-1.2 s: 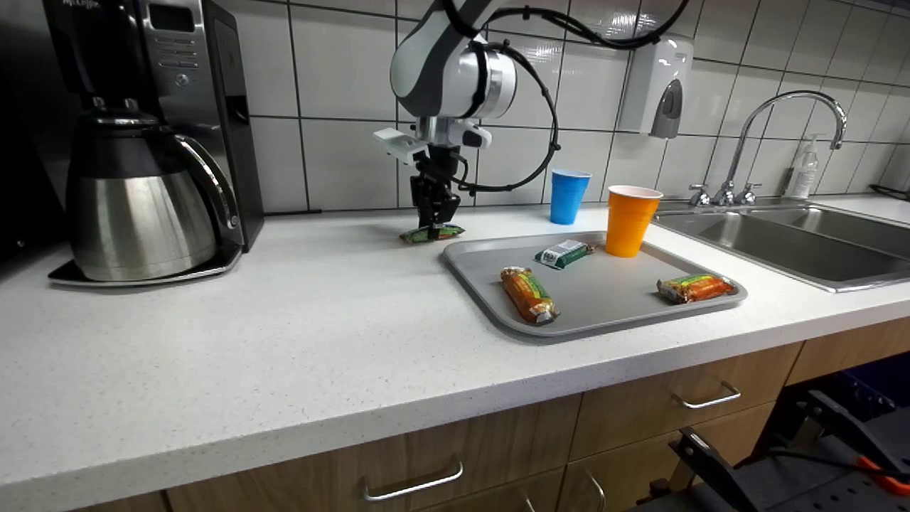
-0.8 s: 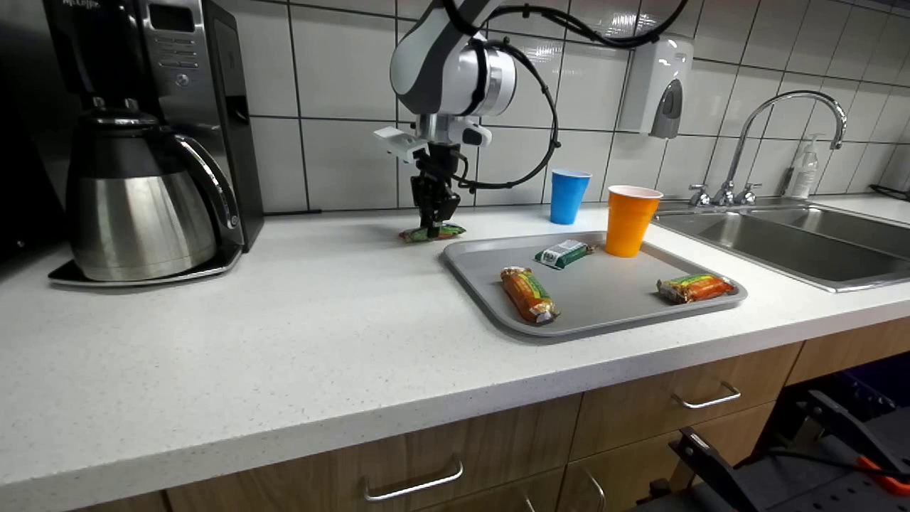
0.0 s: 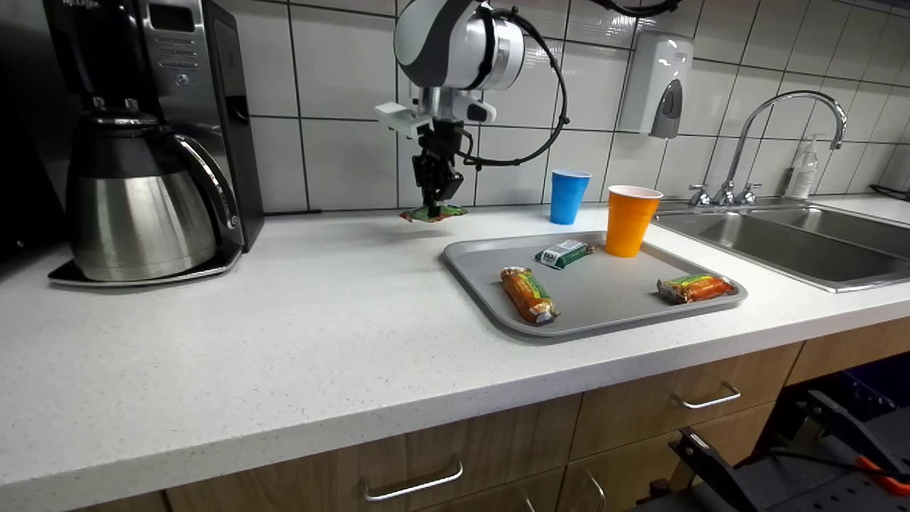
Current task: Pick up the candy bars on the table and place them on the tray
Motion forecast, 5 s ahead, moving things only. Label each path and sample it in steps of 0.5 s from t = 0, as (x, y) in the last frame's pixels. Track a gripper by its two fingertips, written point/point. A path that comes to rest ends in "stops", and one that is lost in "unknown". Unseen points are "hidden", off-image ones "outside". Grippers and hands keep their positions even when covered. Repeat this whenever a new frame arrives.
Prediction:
green candy bar: (434, 213) (448, 209) (474, 221) (496, 239) (505, 251) stops
gripper: (433, 216)/(428, 213) (448, 210)/(442, 207) (475, 222)/(468, 219) (498, 244)/(491, 242) (512, 252)/(498, 248) (524, 250)/(489, 239) (520, 225)/(476, 214) (536, 201)/(481, 193) (571, 197)/(512, 195) (595, 197)/(533, 200) (604, 194)/(541, 197)

